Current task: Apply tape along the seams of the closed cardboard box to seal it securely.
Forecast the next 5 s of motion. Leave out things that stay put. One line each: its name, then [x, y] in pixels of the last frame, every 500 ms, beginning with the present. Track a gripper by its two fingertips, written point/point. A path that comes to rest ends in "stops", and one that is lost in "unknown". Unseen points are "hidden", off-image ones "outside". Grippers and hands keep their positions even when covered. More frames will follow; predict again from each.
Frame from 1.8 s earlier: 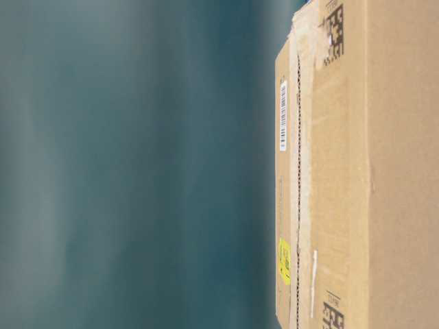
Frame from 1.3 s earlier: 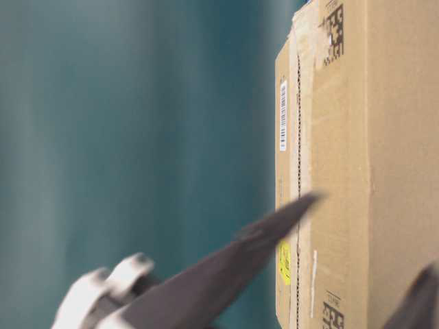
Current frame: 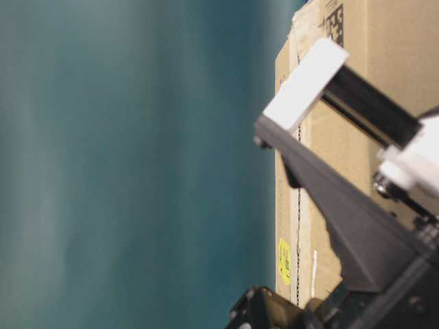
strip of brown tape: hidden hidden [257, 27] [277, 155] [296, 182] [299, 187] [300, 187] [300, 187] [301, 188] stops
left gripper: outside outside [215, 57]/[226, 63] [247, 181]/[253, 190] [288, 214]/[293, 225] [297, 220]/[300, 231] [297, 220]/[300, 231] [297, 220]/[301, 231] [298, 220]/[301, 231] [288, 210]/[303, 231] [257, 178]/[305, 233]
right gripper: outside outside outside outside outside [138, 50]/[150, 50] [180, 166]/[191, 164] [262, 199]/[276, 201] [286, 204]/[302, 207] [287, 202]/[302, 205] [289, 200]/[305, 203]

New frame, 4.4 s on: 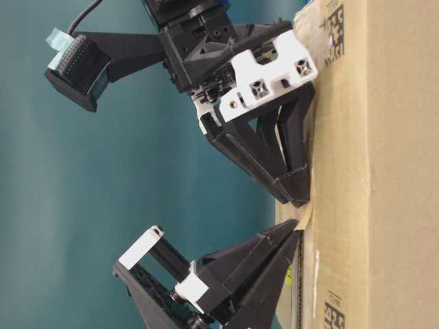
strip of brown tape: [302, 188] [303, 190] [304, 191] [304, 193] [303, 195] stops
left gripper: [298, 220]/[302, 230] [255, 179]/[305, 233] [265, 176]/[306, 234] [274, 178]/[307, 237] [260, 184]/[294, 237] [216, 190]/[257, 230] [173, 196]/[221, 224] [241, 194]/[267, 209] [295, 193]/[303, 199] [291, 218]/[299, 224] [288, 225]/[298, 231]
right gripper: [286, 203]/[302, 206] [289, 200]/[305, 204] [289, 200]/[305, 203] [290, 199]/[306, 202] [276, 193]/[290, 195] [238, 180]/[249, 181] [200, 168]/[207, 167] [241, 189]/[249, 188] [278, 202]/[288, 201] [287, 175]/[294, 173] [284, 166]/[292, 164]

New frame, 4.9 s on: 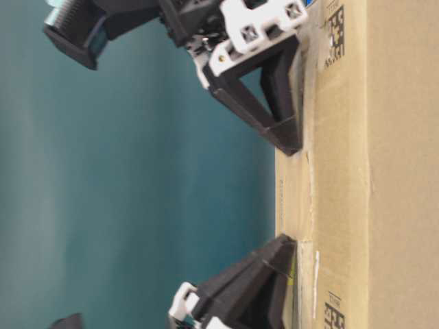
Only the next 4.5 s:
left gripper: [285, 235]/[295, 241] [300, 188]/[310, 196] [285, 198]/[296, 206] [269, 208]/[282, 216] [240, 230]/[253, 239] outside outside outside outside outside
right gripper: [288, 154]/[296, 152] [270, 207]/[279, 204] [251, 189]/[259, 187] [232, 170]/[240, 168] [194, 137]/[202, 136] outside outside outside outside outside

